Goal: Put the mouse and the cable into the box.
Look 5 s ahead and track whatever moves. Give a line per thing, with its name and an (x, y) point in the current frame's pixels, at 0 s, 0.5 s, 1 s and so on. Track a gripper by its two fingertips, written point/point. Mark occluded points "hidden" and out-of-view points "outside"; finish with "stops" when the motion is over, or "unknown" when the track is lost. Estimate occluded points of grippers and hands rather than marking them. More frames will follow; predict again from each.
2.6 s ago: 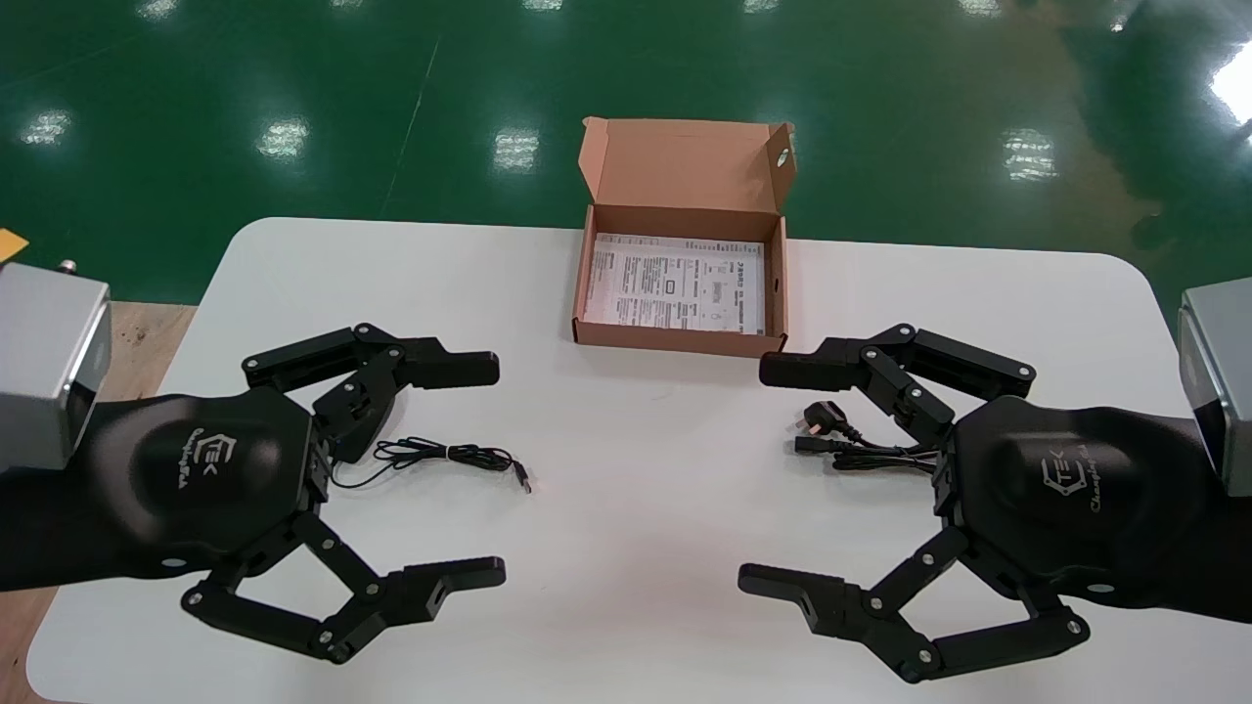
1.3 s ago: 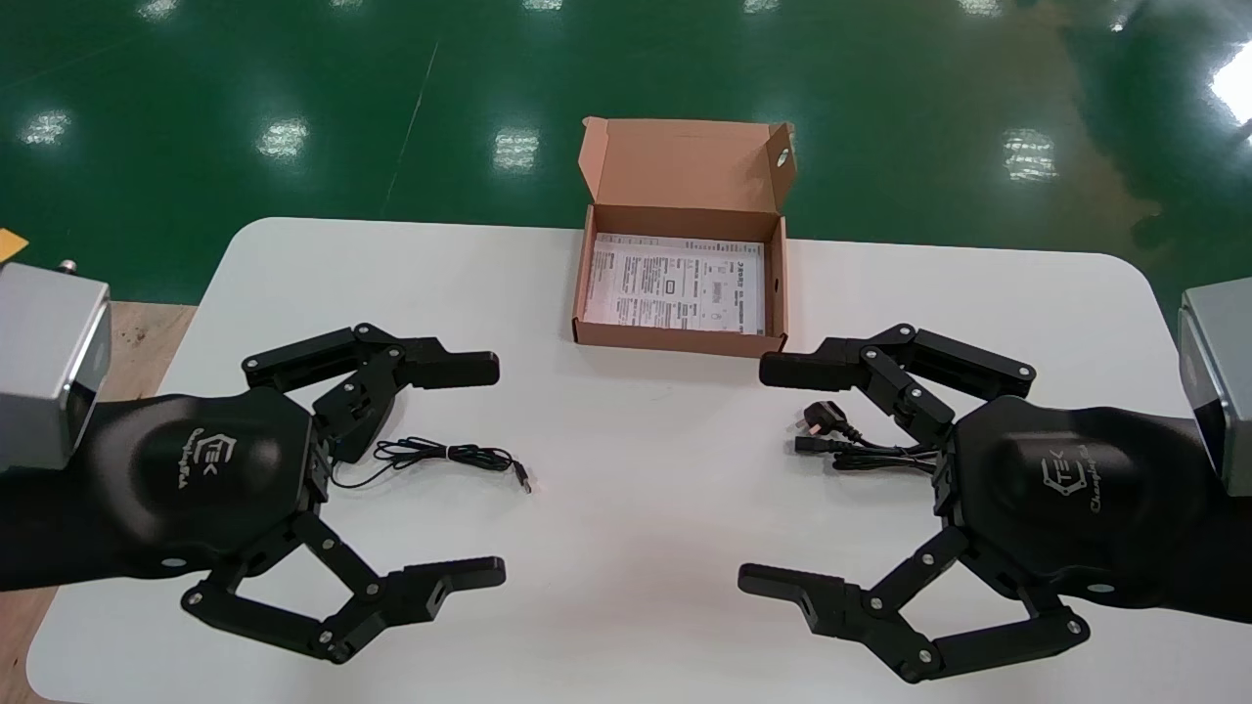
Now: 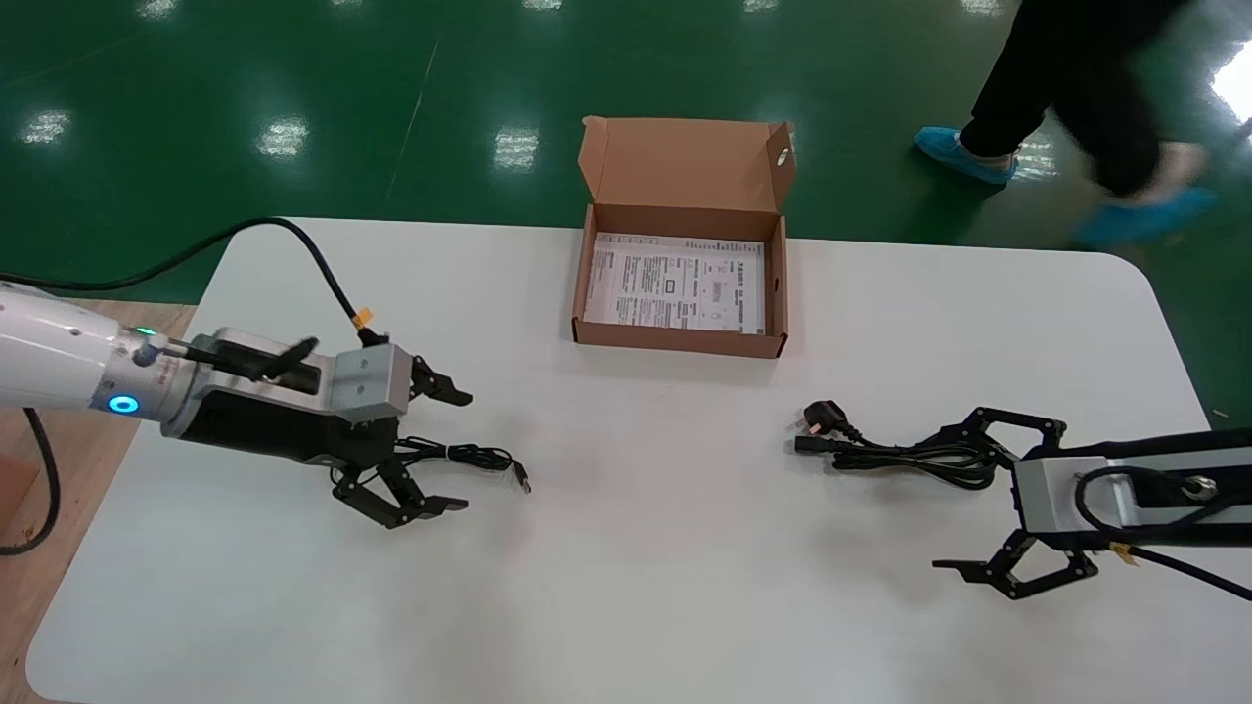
black wired mouse: (362, 420) (362, 420) (362, 420) (362, 420) (362, 420) (362, 420) (354, 320) (439, 32) (399, 27) (419, 18) (479, 90)
black bundled power cable: (902, 452) (902, 452) (902, 452) (902, 452) (899, 441) (895, 424) (874, 277) (687, 209) (663, 266) (678, 282) (685, 293)
robot's left gripper: (452, 499)/(460, 415) (424, 496)/(434, 419) (423, 483)/(429, 408) (426, 476)/(430, 407) (431, 468)/(435, 420) (438, 445)/(439, 427) (414, 255)/(415, 248) outside outside outside outside
robot's right gripper: (928, 509)/(922, 420) (920, 455)/(921, 378) (900, 446)/(906, 372) (896, 443)/(901, 375) (893, 432)/(897, 385) (892, 414)/(893, 398) (872, 291)/(874, 283) (703, 215)/(704, 207) (676, 254)/(676, 246) (683, 265)/(683, 257) (702, 242)/(703, 222)

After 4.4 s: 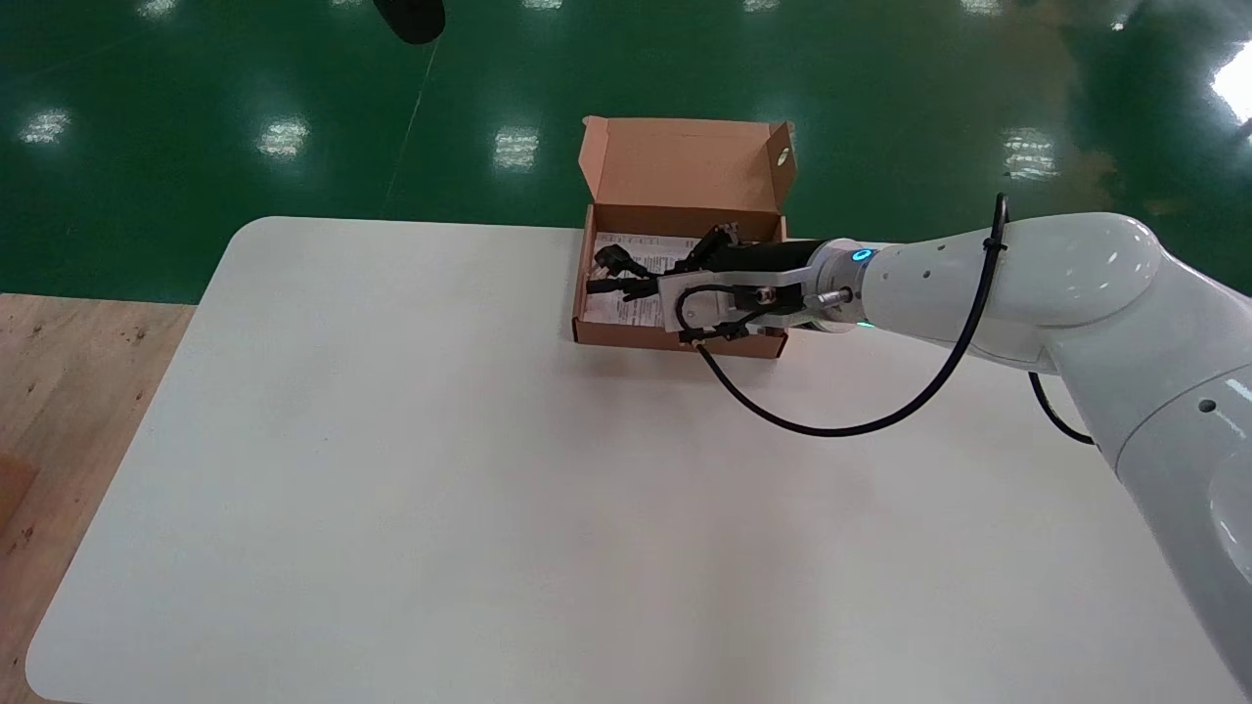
black wired mouse: (407, 4) (467, 76) (572, 142) (655, 233) (709, 279) (710, 277) (705, 275) (696, 273) stops
robot's left gripper: outside outside (617, 5)/outside (718, 169)/(718, 161) (699, 251)/(700, 244) (680, 229)/(680, 223) (681, 233)/(682, 219) (680, 259)/(680, 217) (670, 301)/(651, 224) (628, 339)/(595, 242) (554, 426)/(528, 305)
robot's right gripper: (683, 264)/(682, 256) (691, 254)/(690, 238) (819, 179)/(833, 134) (997, 168)/(1035, 88) (1096, 181)/(1144, 89) (1112, 215)/(1155, 122) (1108, 220)/(1149, 127) (1042, 227)/(1085, 137) (915, 252)/(960, 166) (833, 293)/(876, 203) (784, 385)/(817, 272)

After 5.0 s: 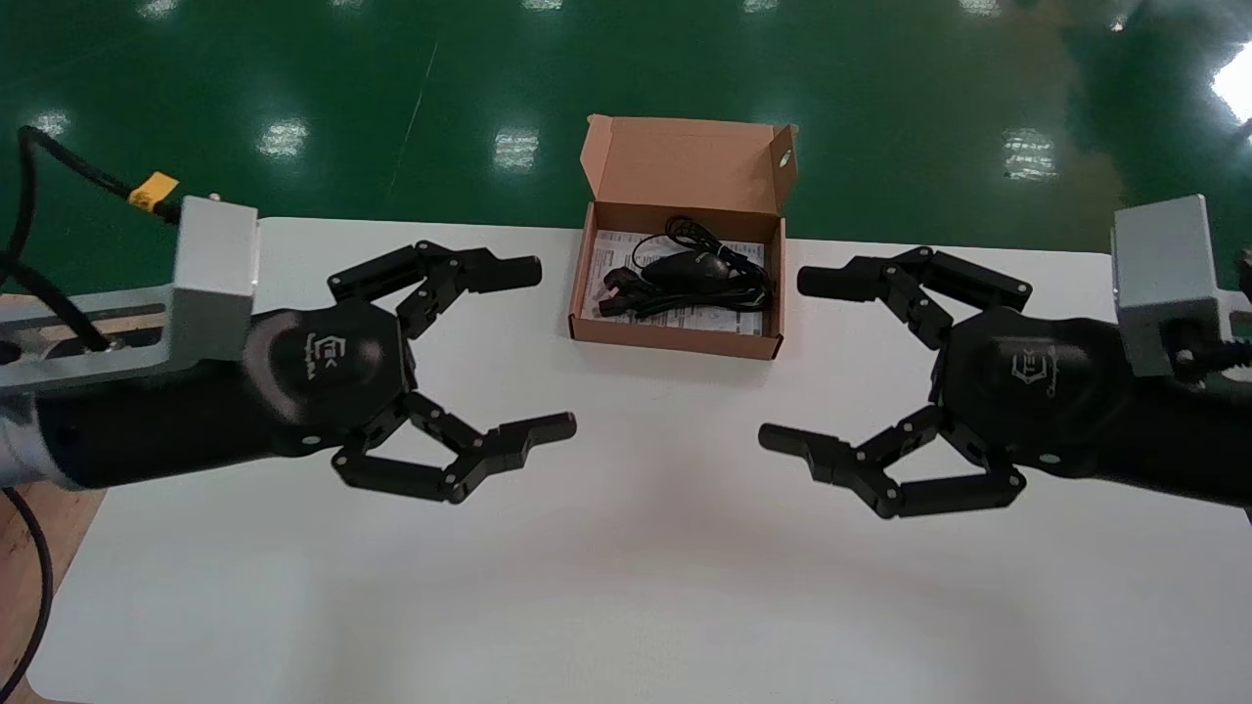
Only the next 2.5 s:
robot's left gripper: (554, 426)/(528, 305) (472, 586)/(472, 418) (472, 585)/(472, 417) (478, 571)/(475, 408) stops
robot's right gripper: (784, 385)/(817, 272) (771, 526)/(784, 368) (772, 522)/(786, 366) (773, 515)/(788, 362) stops

